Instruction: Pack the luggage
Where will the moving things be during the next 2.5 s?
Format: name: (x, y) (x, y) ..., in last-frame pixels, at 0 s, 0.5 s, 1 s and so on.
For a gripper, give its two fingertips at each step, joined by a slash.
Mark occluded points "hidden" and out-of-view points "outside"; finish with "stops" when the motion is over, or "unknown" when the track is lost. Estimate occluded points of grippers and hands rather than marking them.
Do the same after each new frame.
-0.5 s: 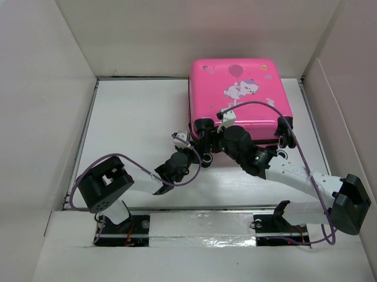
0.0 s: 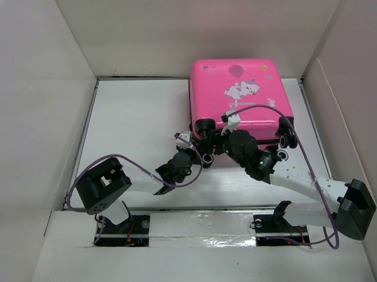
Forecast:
pink hard-shell suitcase: (241, 107) (239, 110) (236, 110) (232, 111) (218, 121) (212, 127)
robot's left gripper: (201, 144)/(202, 145) (185, 139)/(187, 139) (184, 130)/(186, 130) (151, 134)/(166, 126) (129, 135)/(141, 128) (122, 135)/(138, 132)
robot's right gripper: (202, 140)/(214, 136) (207, 146)/(218, 141) (204, 146)/(215, 141) (188, 144)/(199, 138) (156, 161)/(173, 145) (248, 133)/(269, 129)

